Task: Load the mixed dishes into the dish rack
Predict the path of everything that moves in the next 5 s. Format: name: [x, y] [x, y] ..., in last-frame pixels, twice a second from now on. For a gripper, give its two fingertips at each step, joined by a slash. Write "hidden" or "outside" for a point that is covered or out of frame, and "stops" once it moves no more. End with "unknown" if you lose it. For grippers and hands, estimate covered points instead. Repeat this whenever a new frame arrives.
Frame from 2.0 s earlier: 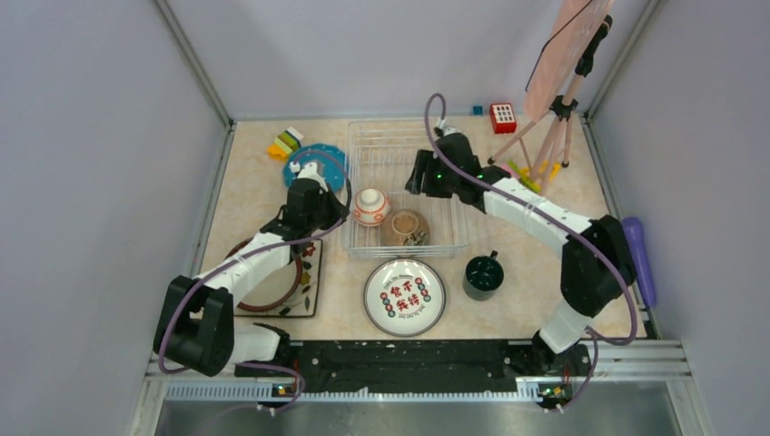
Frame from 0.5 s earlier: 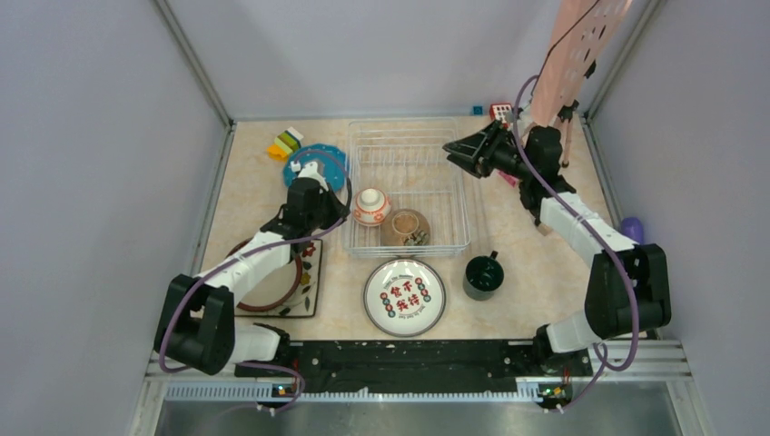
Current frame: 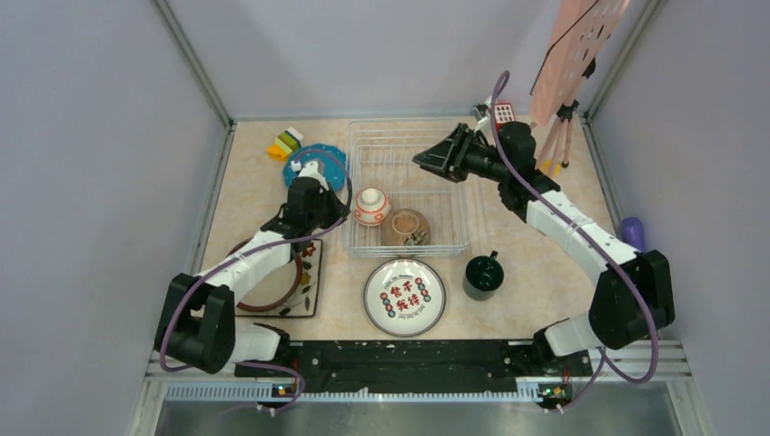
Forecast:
dark green mug: [482, 277] [482, 277] [482, 277] [482, 277] [483, 277] [484, 280] [485, 283] [489, 271] [487, 233] [439, 204] [417, 186]
pink tripod music stand: [568, 89] [574, 88] [587, 88] [611, 89] [628, 90] stops
robot's left gripper: [348, 210]/[348, 210] [349, 210]/[349, 210] [349, 210]/[349, 210] [349, 210]/[349, 210] [349, 210]/[349, 210] [347, 209]/[347, 209] [344, 212]/[346, 211] [340, 218]/[355, 214] [341, 218]/[366, 213] [376, 205]/[384, 188] [386, 205]/[383, 175]
robot's right gripper: [415, 158]/[421, 164] [403, 121]/[411, 127] [438, 113]/[445, 121] [469, 111]/[475, 119] [449, 167]/[462, 174] [454, 251]/[474, 251] [463, 283]/[479, 282] [480, 278]/[481, 278] [487, 230]/[489, 230] [434, 205]/[435, 205] [426, 183]/[426, 183]

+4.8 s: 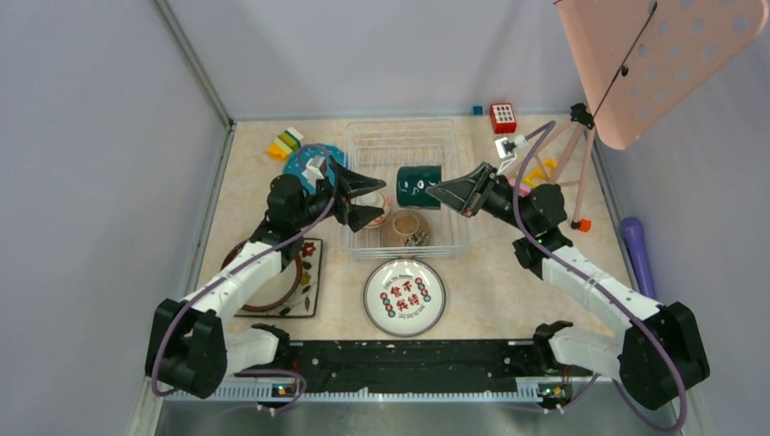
dark green mug: [419, 187] [415, 184] [415, 184] [412, 186] [412, 188] [416, 187] [421, 188] [430, 186] [434, 189] [434, 192] [434, 195]
robot's left gripper: [383, 209]/[384, 182] [394, 201]/[386, 169] [399, 197]/[390, 164] [401, 202]/[394, 168] [402, 201]/[397, 171] [399, 194]/[408, 168] [402, 190]/[427, 173] [411, 185]/[440, 174] [416, 189]/[446, 180] [415, 194]/[445, 187] [421, 185]/[452, 183]
robot's right gripper: [427, 187]/[427, 186] [425, 185]/[425, 184] [425, 185]/[424, 185] [421, 188]/[421, 188] [418, 187]/[418, 187] [435, 188]/[450, 182] [460, 199]/[484, 197] [469, 203]/[496, 202] stops

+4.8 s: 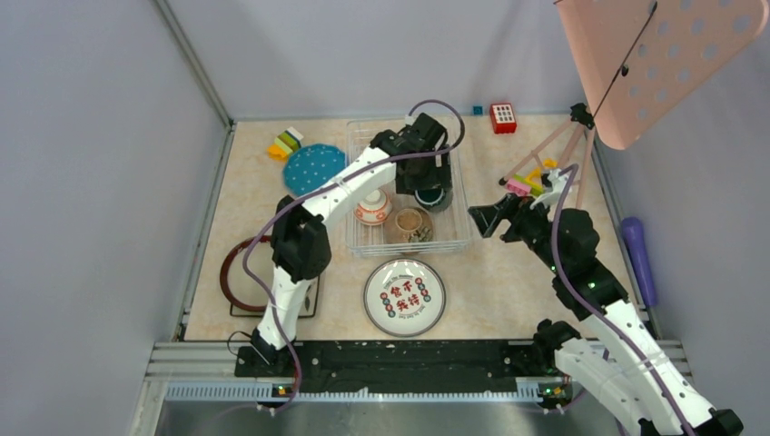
dark green mug: [433, 194] [437, 199] [436, 196] [436, 193] [437, 190] [434, 190] [442, 191] [440, 187] [444, 180] [454, 179] [460, 182]
white plate with red characters: [404, 296] [404, 296] [404, 296] [404, 296] [404, 296] [404, 296] [405, 303] [408, 306] stops
white wire dish rack: [407, 187] [407, 187] [407, 187] [407, 187] [407, 187] [407, 188] [412, 190] [409, 188] [414, 185] [423, 184] [427, 185]
white bowl with orange pattern: [373, 207] [373, 207] [373, 207] [373, 207] [373, 207] [372, 209] [381, 216] [382, 218] [390, 217] [402, 217] [405, 218]
brown ceramic bowl: [409, 226] [409, 226] [409, 226] [409, 226] [409, 226] [409, 226] [423, 229] [427, 226] [437, 221] [448, 219] [451, 222]
robot's left gripper: [415, 193]/[447, 189] [418, 195]/[449, 195] [417, 188]/[450, 188] [412, 168]/[446, 166] [332, 195]/[360, 185] [333, 202]/[357, 193] [354, 207]/[358, 205] [361, 207]/[361, 207] [368, 211]/[368, 211] [385, 228]/[402, 222] [366, 256]/[385, 255]
robot's right gripper: [472, 207]/[500, 205] [473, 208]/[501, 207] [471, 209]/[500, 209] [469, 219]/[497, 225] [461, 237]/[476, 245] [470, 234]/[471, 234] [486, 228]/[487, 228] [488, 220]/[489, 220] [494, 210]/[495, 210] [489, 175]/[515, 182] [492, 192]/[519, 200]

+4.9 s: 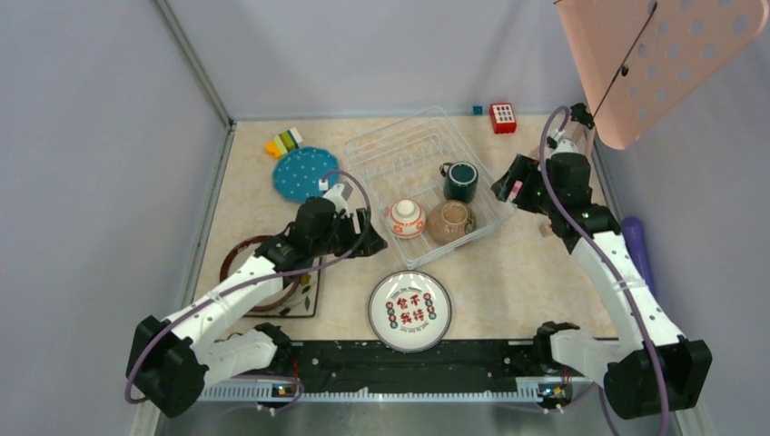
white plate with red characters: [410, 311] [410, 311] [408, 310] [409, 305] [410, 286] [414, 260] [417, 216] [434, 138] [448, 118] [433, 129] [418, 144]
robot's left gripper: [366, 246]/[386, 245] [364, 309]/[380, 306] [377, 309]/[377, 309] [371, 300]/[371, 300] [374, 272]/[374, 272] [374, 257]/[374, 257] [365, 239]/[379, 238] [331, 229]/[359, 225] [329, 235]/[356, 229] stops
robot's right gripper: [494, 186]/[520, 194] [488, 203]/[512, 211] [481, 218]/[501, 223] [443, 250]/[460, 246] [434, 249]/[449, 244] [443, 247]/[446, 246] [449, 222]/[450, 222] [462, 129]/[464, 129] [472, 115]/[473, 115] [456, 122]/[458, 121] [441, 140]/[442, 140]

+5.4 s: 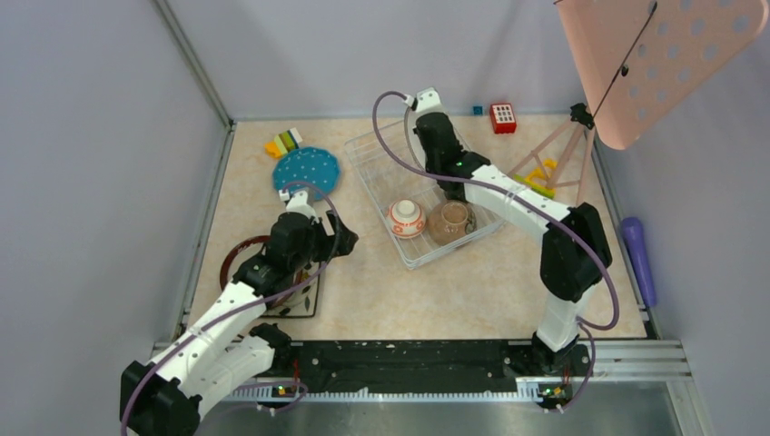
dark green mug: [460, 182] [460, 182] [460, 182] [460, 182] [463, 182] [466, 183] [474, 187] stops
white plate with red characters: [420, 137] [433, 130] [430, 147] [428, 150] [430, 151] [431, 154] [434, 164] stops
blue polka-dot plate: [306, 175] [306, 175] [306, 175] [306, 175] [306, 175] [306, 175] [306, 175] [306, 175] [306, 175] [306, 179] [309, 194]
white wire dish rack: [427, 185] [427, 185] [427, 185] [427, 185] [429, 186] [432, 189] [440, 199] stops
white bowl with orange pattern: [405, 218] [405, 218] [405, 218] [405, 218] [407, 220] [413, 224] [430, 238] [430, 239] [430, 240] [430, 240] hidden
brown ceramic bowl: [451, 222] [451, 222] [451, 222] [451, 222] hidden [461, 222] [476, 228] [476, 229] hidden hidden hidden
robot's left gripper: [329, 241]/[356, 236] [329, 241]/[356, 236] [331, 243]/[358, 238] [327, 241]/[353, 233] [305, 242]/[331, 227] [292, 233]/[315, 211] [290, 212]/[306, 187] [292, 208]/[305, 187] [288, 214]/[298, 198] [295, 199]/[295, 199] [289, 219]/[289, 219]
robot's right gripper: [444, 134]/[445, 134] [453, 123]/[454, 123] [437, 149]/[454, 142] [425, 169]/[456, 159] [387, 236]/[408, 224] [412, 249]/[412, 249] [428, 267]/[443, 257] [433, 256]/[450, 247] [430, 253]/[447, 244] [423, 252]/[439, 243] [391, 242]/[407, 239]

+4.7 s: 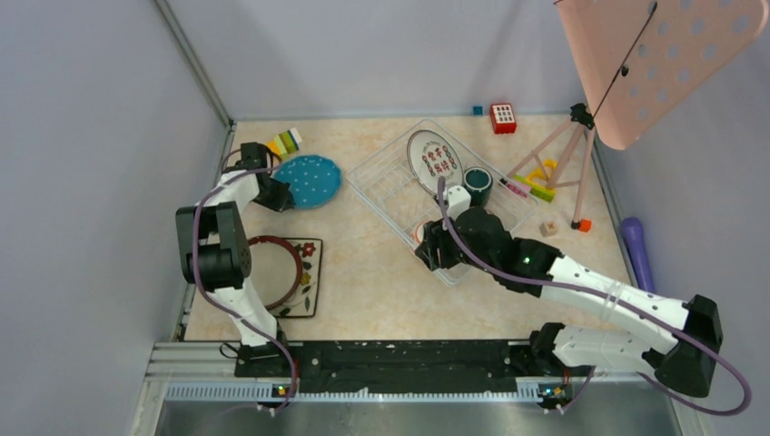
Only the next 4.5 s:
blue polka-dot plate: [307, 182] [310, 200] [307, 208] [307, 206] [319, 199] [345, 184] [377, 167] [405, 152] [411, 156] [418, 161]
robot's left gripper: [292, 204]/[292, 204] [292, 225]/[292, 225] [285, 233]/[285, 233] [279, 241]/[279, 241] [294, 229]/[294, 229] [301, 221]/[306, 212] stops
robot's right gripper: [417, 250]/[432, 242] [380, 238]/[396, 239] [360, 232]/[379, 244] [345, 217]/[364, 227] [346, 201]/[362, 210] [352, 197]/[356, 199] [393, 180]/[399, 180] [428, 150]/[435, 147] [437, 146]/[444, 141] [435, 151]/[441, 146]

